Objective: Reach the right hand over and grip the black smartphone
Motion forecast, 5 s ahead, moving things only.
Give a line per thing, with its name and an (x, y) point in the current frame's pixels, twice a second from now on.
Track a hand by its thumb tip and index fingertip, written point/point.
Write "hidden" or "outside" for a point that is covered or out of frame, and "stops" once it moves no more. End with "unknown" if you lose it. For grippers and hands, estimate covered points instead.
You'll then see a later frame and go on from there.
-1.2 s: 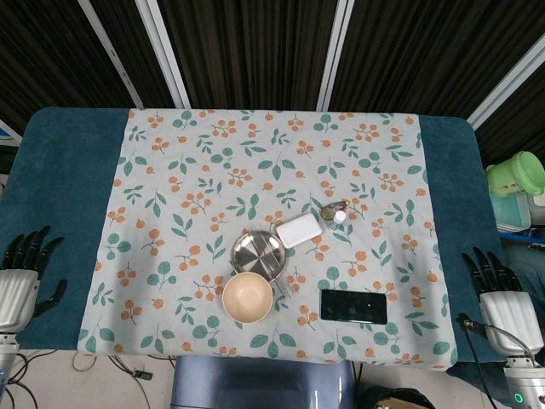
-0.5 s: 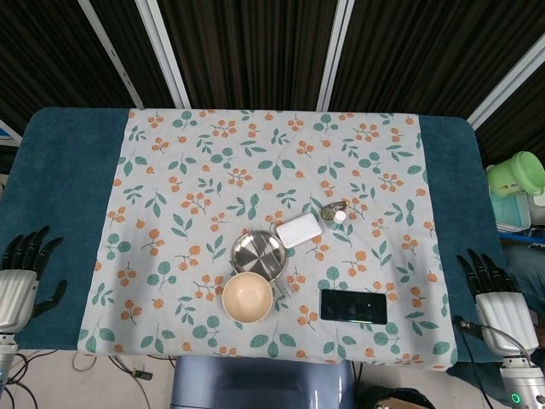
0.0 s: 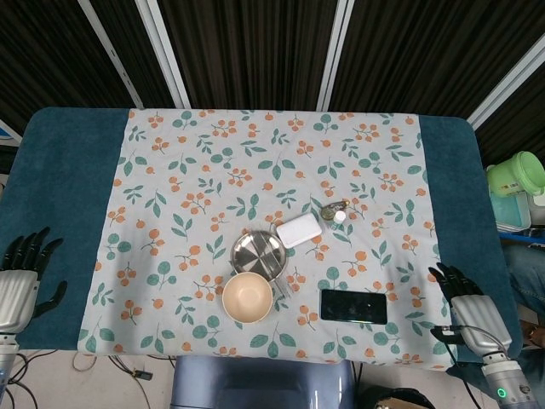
black smartphone: (353, 307) (353, 307) (353, 307) (353, 307) (353, 307) (353, 306) (353, 302) (353, 300) (354, 293) (359, 265) (364, 232)
right robot hand: (433, 331)/(429, 268) (398, 330)/(387, 275) (361, 328)/(349, 278) (352, 323)/(340, 274) (351, 322)/(343, 279) (352, 322)/(343, 282) (352, 319)/(344, 285) (353, 317)/(344, 282) (354, 310)/(345, 274) (358, 285)/(350, 245) (363, 255)/(362, 211)

